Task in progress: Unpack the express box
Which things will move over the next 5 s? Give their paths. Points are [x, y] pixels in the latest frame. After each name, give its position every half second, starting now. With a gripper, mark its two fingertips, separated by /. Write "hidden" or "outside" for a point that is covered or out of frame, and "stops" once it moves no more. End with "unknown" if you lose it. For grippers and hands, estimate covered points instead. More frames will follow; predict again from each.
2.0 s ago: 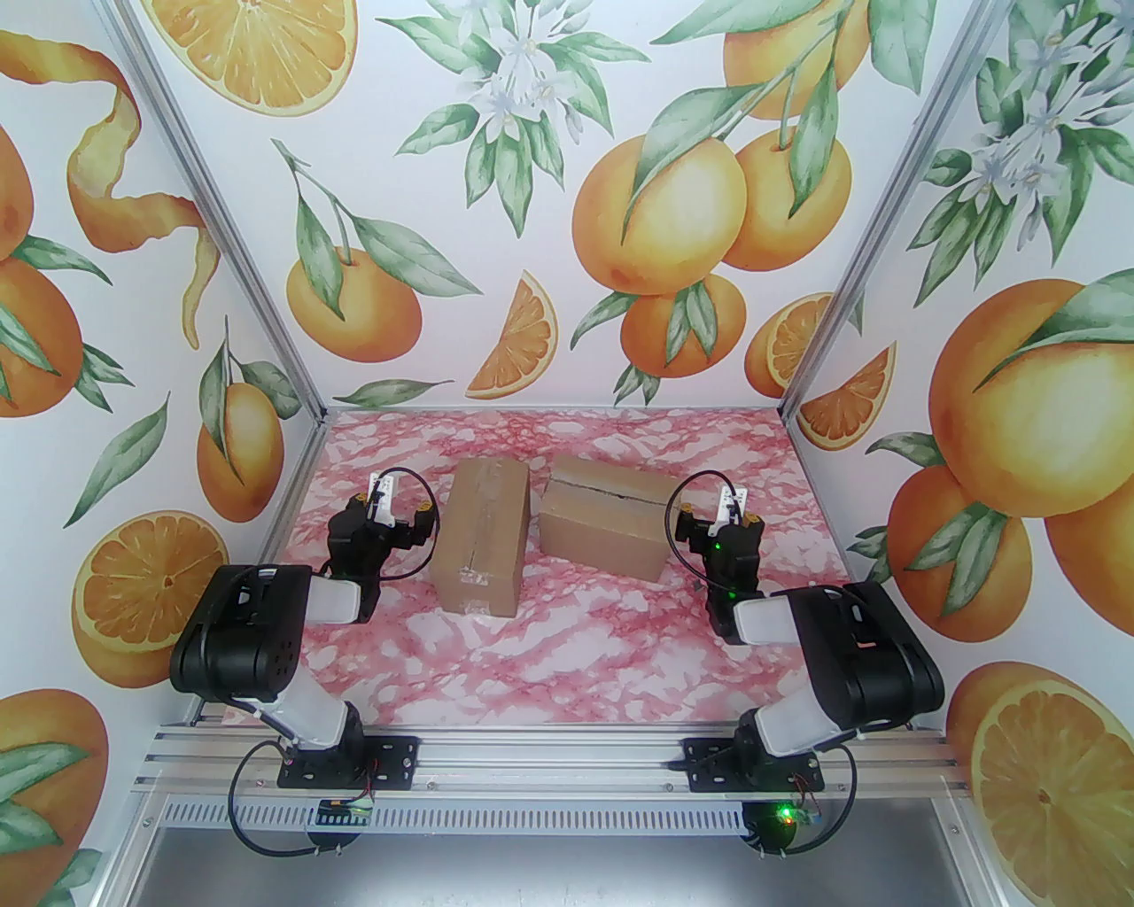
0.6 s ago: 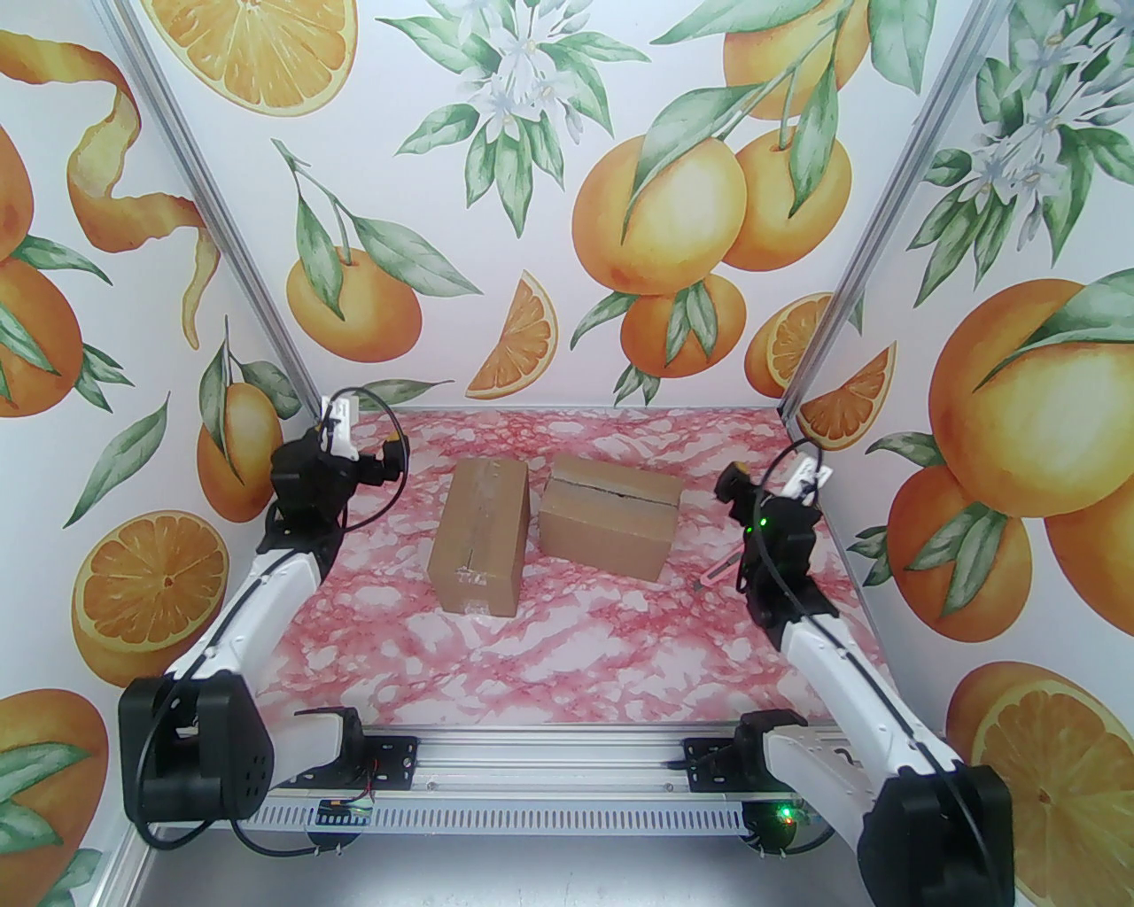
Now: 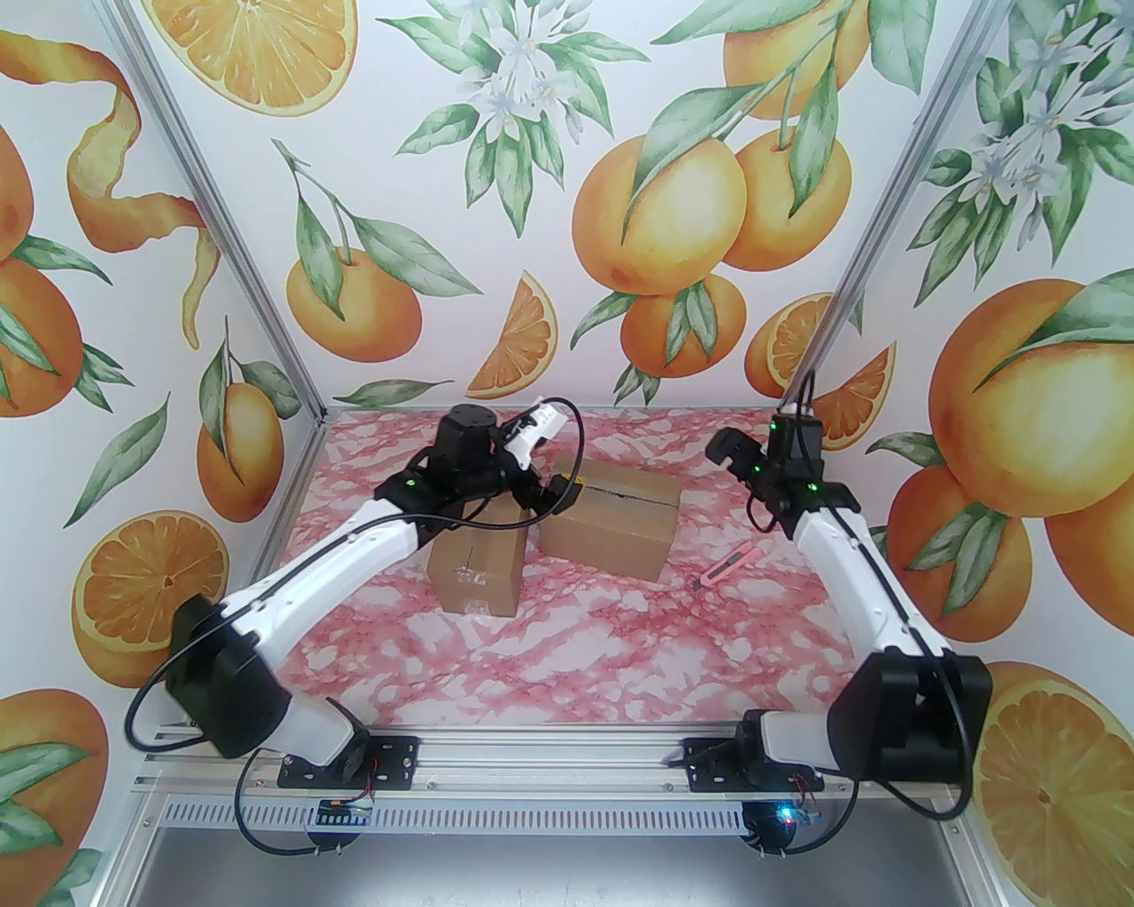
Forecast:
cardboard box with dark seam: [610, 516] [610, 516] [610, 516] [611, 513] [620, 503] [615, 496] [606, 494] [598, 492] stops
left gripper: [524, 457]/[540, 468] [555, 462]/[561, 472] [569, 494]/[572, 501] [570, 511]/[574, 517] [579, 490]/[582, 495] [593, 466]/[597, 471] [620, 444]/[625, 450] [646, 442]/[652, 447] [673, 520]/[677, 525] [680, 526]/[684, 531] [677, 530]/[680, 535]
right gripper: [758, 461]/[773, 466] [693, 451]/[700, 454] [671, 462]/[677, 466] [671, 471]/[676, 474] [678, 486]/[684, 490] [717, 496]/[723, 500] [779, 502]/[786, 505] [834, 517]/[841, 520] [857, 568]/[868, 573] [812, 570]/[828, 583] [783, 548]/[806, 567]

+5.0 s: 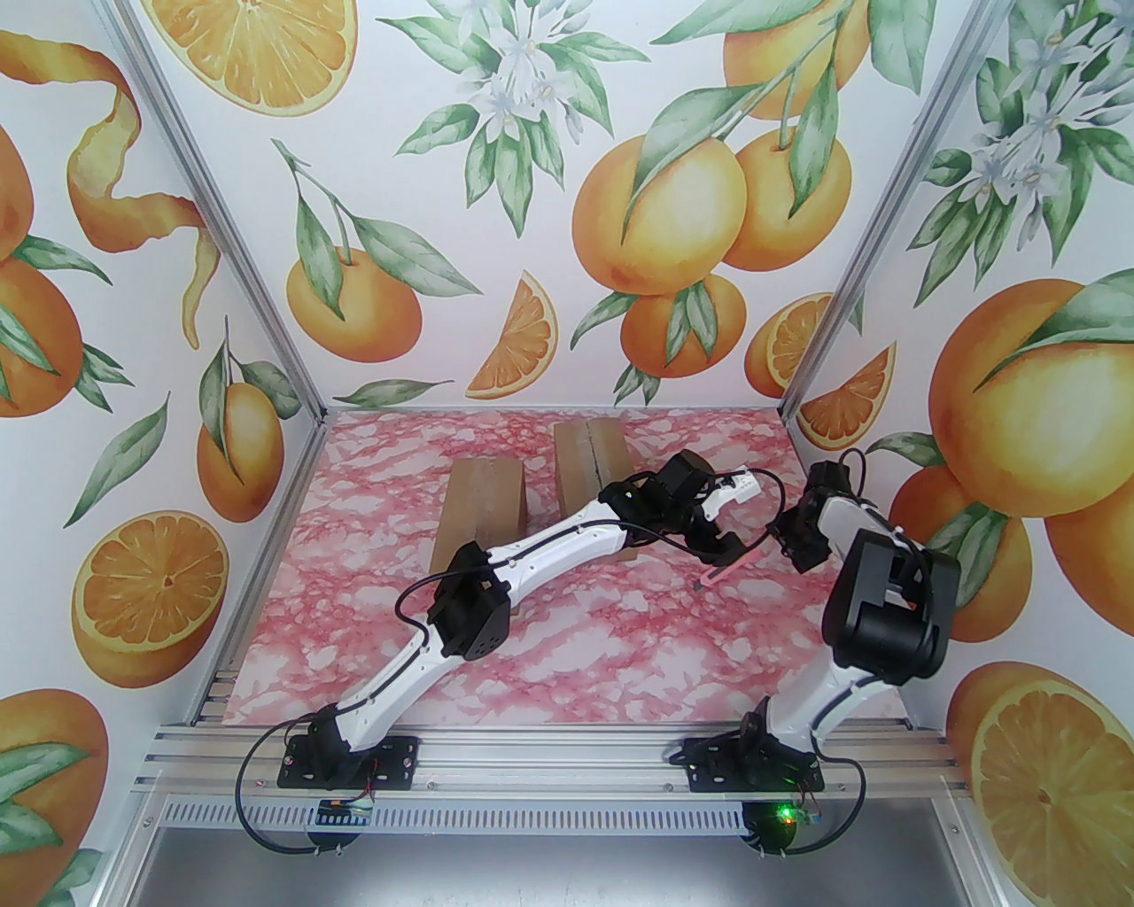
pink utility knife: [726, 563] [726, 563] [726, 563] [726, 563] [726, 563] [734, 557] [751, 522] [758, 486] [757, 459] [744, 450] [732, 448]
left gripper: [677, 530]/[680, 535] [653, 526]/[656, 532] [638, 522]/[642, 528] [640, 518]/[643, 523] [641, 513]/[645, 518] [650, 503]/[656, 514] [666, 481]/[682, 512] [684, 456]/[722, 503] [696, 457]/[735, 503] stops
right gripper: [783, 547]/[806, 567] [758, 545]/[782, 567] [741, 544]/[764, 566] [737, 546]/[756, 564] [733, 547]/[748, 562] [741, 544]/[748, 551] [761, 509]/[768, 516] [770, 471]/[778, 479] [769, 445]/[776, 452] [757, 436]/[764, 443] [743, 436]/[750, 443]

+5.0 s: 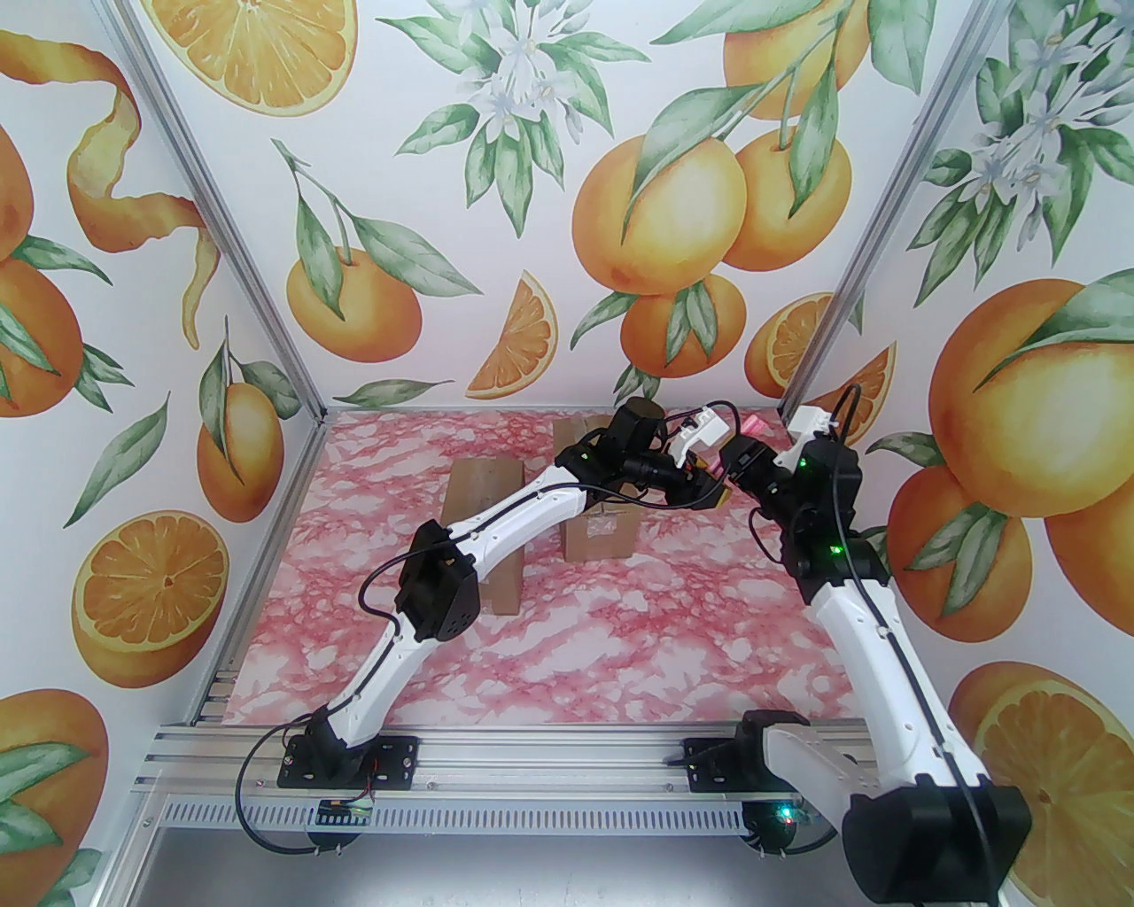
left gripper: [698, 457]/[730, 496] [703, 464]/[726, 491] [705, 465]/[724, 487] [708, 466]/[721, 483] [708, 466]/[718, 479] [706, 465]/[715, 477] [704, 465]/[713, 478] [701, 463]/[711, 479] stops
right gripper: [742, 436]/[749, 443] [749, 439]/[757, 446] [746, 440]/[754, 448] [743, 441]/[751, 450] [736, 438]/[749, 452] [726, 430]/[747, 454] [715, 427]/[741, 460] [711, 426]/[738, 462] stops

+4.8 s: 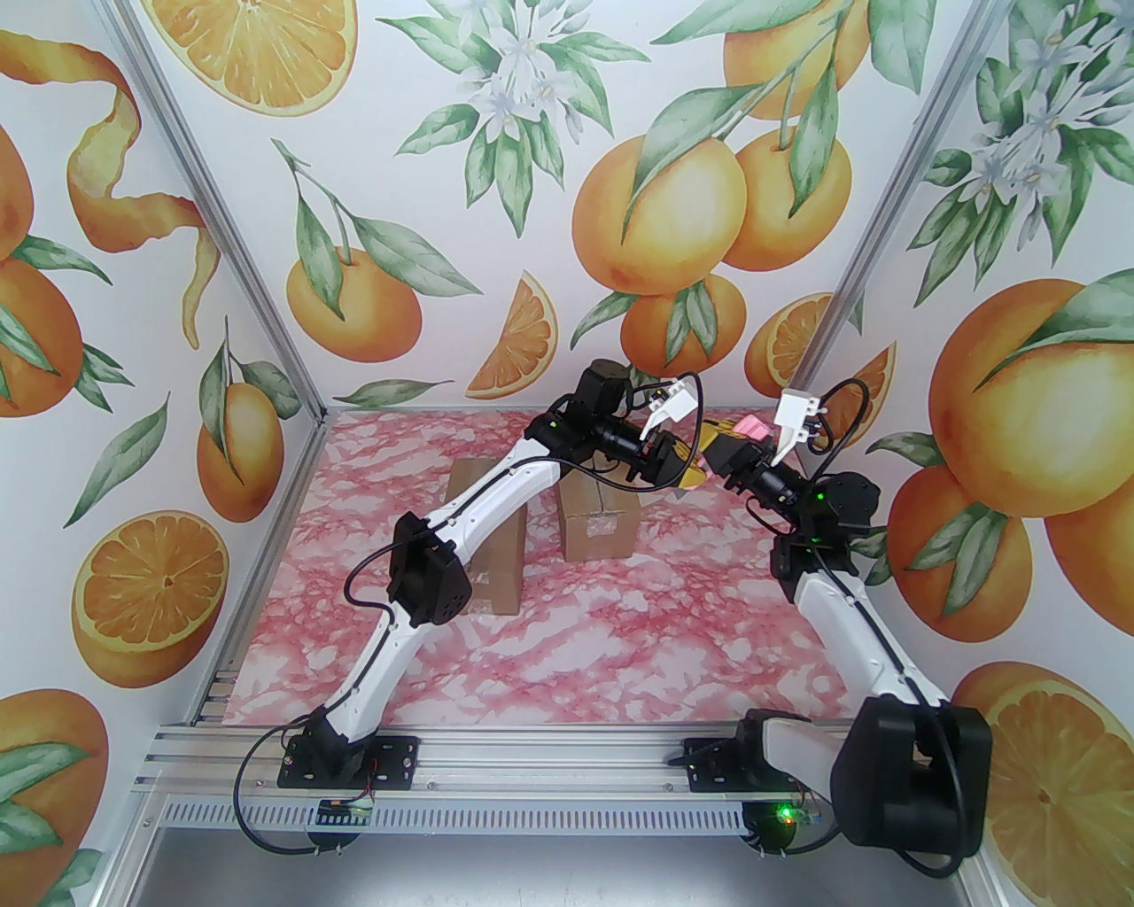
cardboard box sealed with clear tape: [480, 535] [480, 535] [480, 535] [480, 535] [480, 535] [480, 535] [480, 535] [497, 538] [510, 541] stops
pink utility knife: [723, 453] [719, 452] [728, 453] [690, 446] [593, 462] [541, 488] [546, 493] [568, 477] [574, 463] [557, 451] [530, 438]
left gripper: [689, 452]/[703, 480] [687, 450]/[702, 480] [673, 432]/[693, 480] [510, 412]/[524, 445] [430, 457]/[437, 473] [414, 492]/[418, 500] [428, 506]/[432, 513] [454, 525]/[458, 532] [453, 518]/[456, 525] [442, 486]/[445, 493] [454, 456]/[456, 462]
right gripper: [705, 423]/[735, 461] [702, 432]/[725, 459] [712, 441]/[730, 459] [680, 440]/[693, 450] [586, 460]/[598, 465] [536, 488]/[546, 489] [541, 494]/[552, 493] [562, 479]/[573, 477] [569, 465]/[579, 463] [552, 453]/[563, 451] [522, 442]/[533, 441]

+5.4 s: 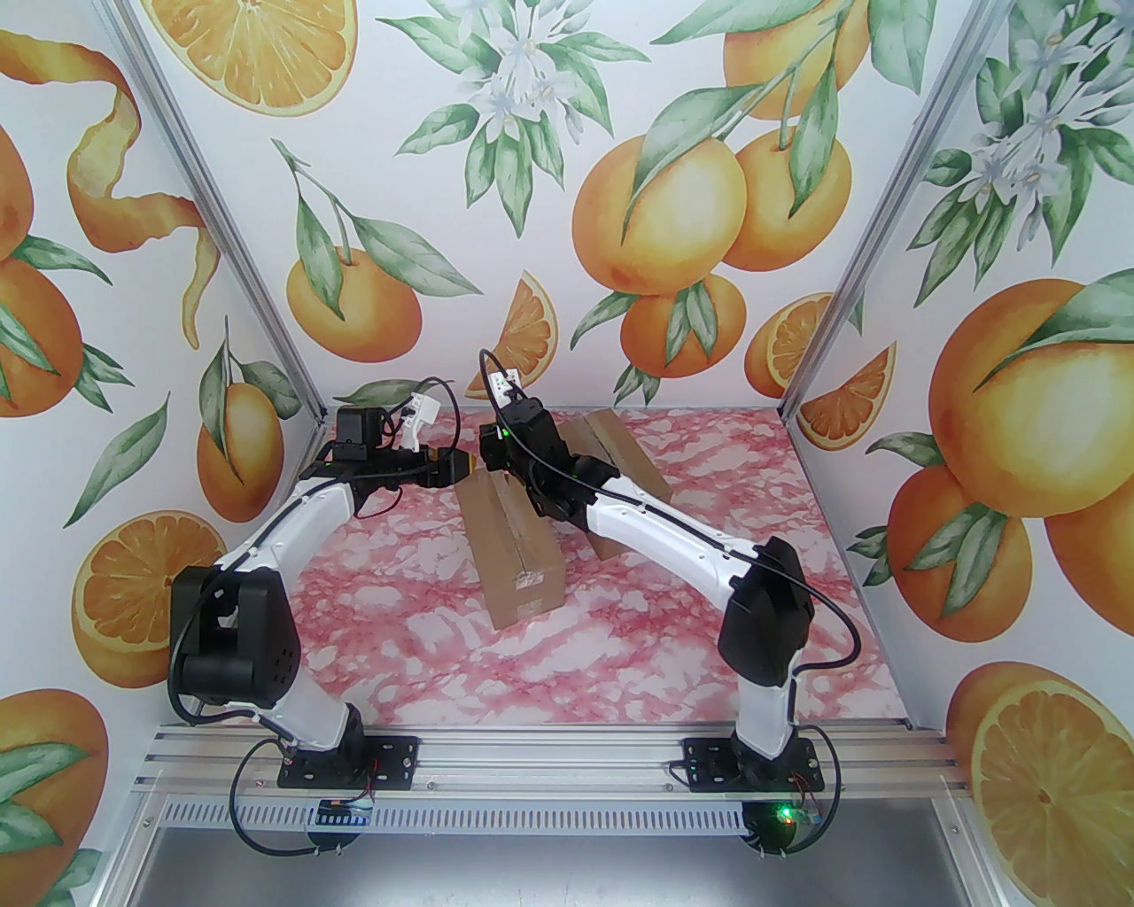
cardboard box sealed with clear tape: [512, 542] [517, 548] [522, 558] stops
left gripper: [473, 459]/[473, 466] [476, 484]/[476, 491] [475, 497]/[475, 504] stops

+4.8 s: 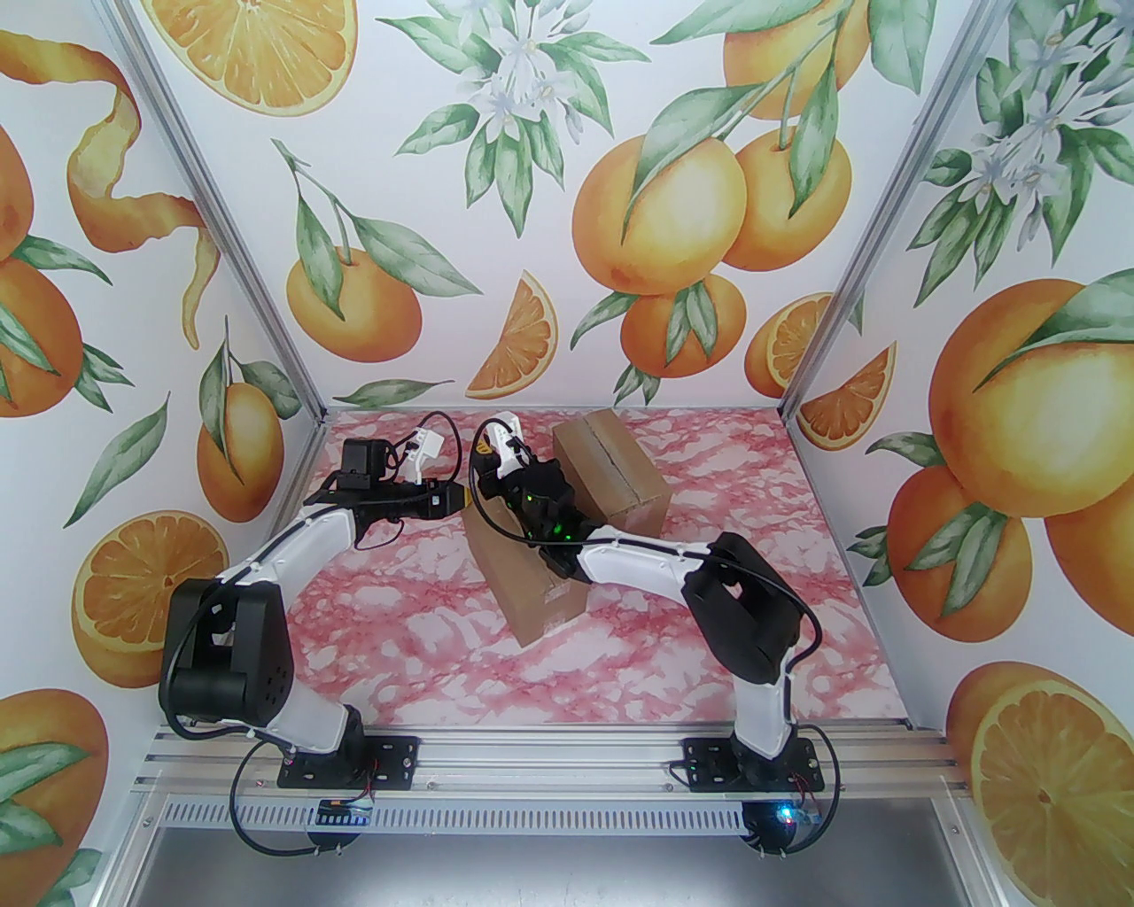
cardboard box sealed with clear tape: [526, 562] [526, 563] [527, 564] [528, 567] [530, 569] [531, 569] [532, 569] [532, 565] [526, 548] [510, 544] [510, 544]
pink utility knife: hidden hidden hidden hidden hidden hidden [578, 507] [567, 501] [530, 464] [507, 434] [516, 434]
left gripper: [473, 494]/[473, 501] [473, 494]/[473, 501] [474, 494]/[474, 501] [476, 493]/[476, 500] [468, 496]/[468, 503] [477, 502]/[477, 509] [484, 514]/[484, 521] [489, 527]/[489, 534] [480, 533]/[480, 540] [456, 501]/[456, 508] [438, 471]/[438, 478]
right gripper: [496, 461]/[507, 459] [499, 465]/[510, 463] [503, 468]/[514, 467] [511, 471]/[521, 469] [519, 471]/[529, 469] [553, 467]/[564, 465] [570, 490]/[581, 488] [562, 503]/[572, 501] [525, 466]/[535, 464] [504, 436]/[514, 434] [512, 439]/[523, 438]

